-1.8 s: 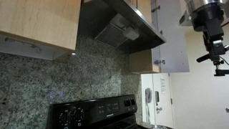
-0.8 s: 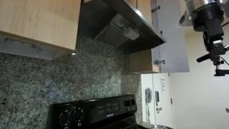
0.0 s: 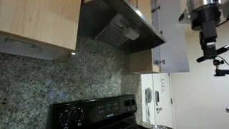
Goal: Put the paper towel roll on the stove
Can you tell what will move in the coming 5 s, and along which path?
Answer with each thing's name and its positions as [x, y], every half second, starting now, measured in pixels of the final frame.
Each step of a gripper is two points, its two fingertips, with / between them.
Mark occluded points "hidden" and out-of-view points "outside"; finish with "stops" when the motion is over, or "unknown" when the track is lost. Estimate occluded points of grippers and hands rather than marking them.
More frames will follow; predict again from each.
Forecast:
gripper: [209, 59]/[211, 56] [198, 37]/[199, 31] [188, 12]/[183, 2] outside outside outside outside outside outside outside outside

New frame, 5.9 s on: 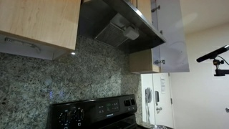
gripper: outside outside outside outside outside outside outside [125, 4]/outside [122, 5]/[115, 2] [121, 6]/[118, 4] [121, 5]/[118, 3]

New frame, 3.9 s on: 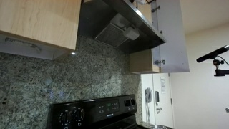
gripper: [122, 5]/[115, 1] [121, 6]/[117, 4] [121, 5]/[118, 4] [121, 3]/[118, 2] outside outside outside outside outside outside outside

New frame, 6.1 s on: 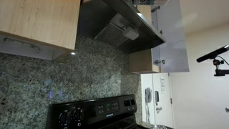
wrapped paper towel roll: [150, 1] [151, 2] [150, 3] [155, 3] hidden [188, 1] [186, 7] [182, 17] [174, 31] [167, 36] [161, 43]
gripper: outside outside outside outside outside outside outside [174, 7]/[174, 7] [160, 25]/[160, 25] [155, 31]/[155, 31] [153, 38]/[153, 38]

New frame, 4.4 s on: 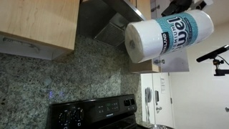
wrapped paper towel roll: [169, 35] [162, 42] [161, 46] [158, 54] [155, 70] [153, 78] [152, 78] [153, 82] [157, 94] [159, 97] [163, 104]
gripper: [156, 29]/[156, 29] [153, 38]/[153, 37] [152, 38]/[152, 38] [152, 48]/[152, 48] [153, 64]/[153, 64] [153, 72]/[153, 72] [154, 72]/[153, 72] [154, 72]/[154, 72] [158, 85]/[158, 85] [161, 87]/[161, 87] [167, 96]/[167, 96]

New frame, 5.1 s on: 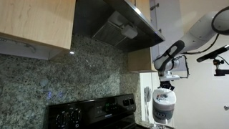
wrapped paper towel roll: [164, 106] [159, 105] [157, 107] [160, 107] [162, 106] [163, 106] [164, 107] [167, 108] [172, 112] [180, 118] [188, 124]
gripper: [167, 97]/[167, 97] [162, 97]/[162, 97] [159, 98]/[159, 98] [160, 98]/[160, 98] [160, 95]/[160, 95] [158, 94]/[158, 94] [159, 96]/[159, 96] [162, 98]/[162, 98] [165, 97]/[165, 97] [167, 94]/[165, 96] [166, 91]/[163, 95]

